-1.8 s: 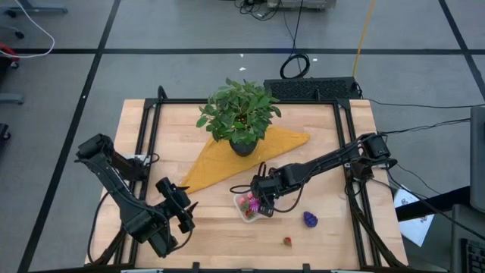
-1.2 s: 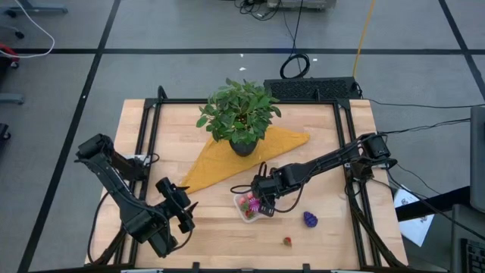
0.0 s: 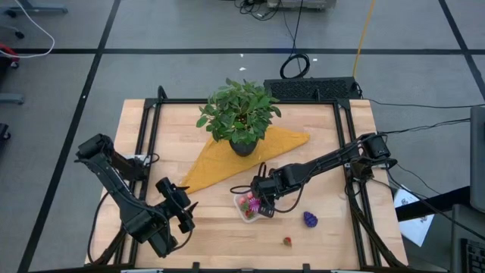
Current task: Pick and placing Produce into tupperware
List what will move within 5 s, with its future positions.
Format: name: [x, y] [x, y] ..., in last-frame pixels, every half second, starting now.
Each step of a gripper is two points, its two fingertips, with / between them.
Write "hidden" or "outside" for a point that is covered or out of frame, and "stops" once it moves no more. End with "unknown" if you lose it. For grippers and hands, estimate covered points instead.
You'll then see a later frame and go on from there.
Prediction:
robot's right gripper: [261, 203]/[264, 193] [261, 203]/[264, 193] [261, 206]/[265, 193] [261, 209]/[264, 193] [259, 207]/[261, 191] [274, 226]/[272, 208] [277, 233]/[277, 214] [291, 228]/[294, 211] [320, 211]/[329, 196] [316, 224]/[320, 206] [319, 212]/[328, 197]

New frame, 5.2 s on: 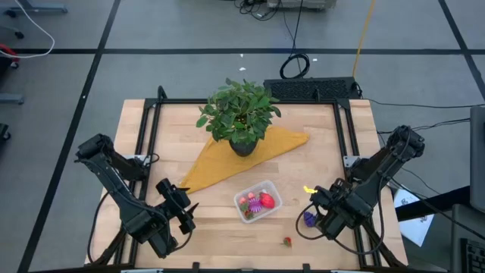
purple toy grapes: [310, 219] [310, 219] [310, 219] [310, 219] [310, 219] [310, 219] hidden hidden hidden [286, 215] [279, 212]
robot's right gripper: [321, 211]/[329, 195] [318, 214]/[326, 198] [316, 217]/[324, 202] [316, 223]/[323, 209] [310, 226]/[318, 212] [308, 222]/[316, 208] [309, 223]/[316, 210] [310, 222]/[315, 212] [308, 224]/[313, 215] [292, 225]/[295, 216] [275, 220]/[275, 211]

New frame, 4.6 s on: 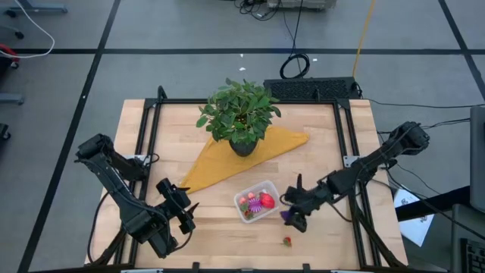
purple toy grapes: [286, 215] [277, 212] [272, 210] [273, 203] [267, 200] hidden hidden [252, 197] hidden hidden hidden
robot's right gripper: [285, 224]/[287, 216] [275, 220]/[275, 212] [271, 221]/[271, 213] [268, 216]/[267, 205] [270, 205]/[271, 192] [264, 205]/[265, 194] [257, 204]/[257, 192] [252, 204]/[252, 193] [252, 205]/[253, 193] [258, 203]/[260, 192] [259, 203]/[260, 192]

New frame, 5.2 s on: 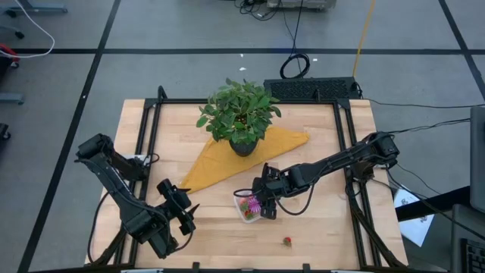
robot's right gripper: [258, 203]/[260, 192] [258, 206]/[259, 195] [258, 207]/[259, 194] [258, 207]/[259, 193] [257, 204]/[258, 189] [275, 231]/[274, 215] [287, 240]/[288, 223] [294, 249]/[290, 233] [295, 247]/[290, 232] [293, 247]/[288, 232] [291, 247]/[285, 232]

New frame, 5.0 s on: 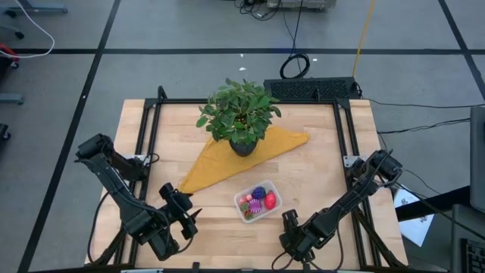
robot's right gripper: [291, 247]/[285, 232] [290, 248]/[284, 233] [290, 248]/[284, 233] [290, 247]/[285, 234] [289, 245]/[285, 236] [287, 244]/[284, 235] [287, 244]/[283, 235] [286, 242]/[283, 236] [281, 242]/[278, 235] [260, 229]/[257, 222] [258, 219]/[256, 213]

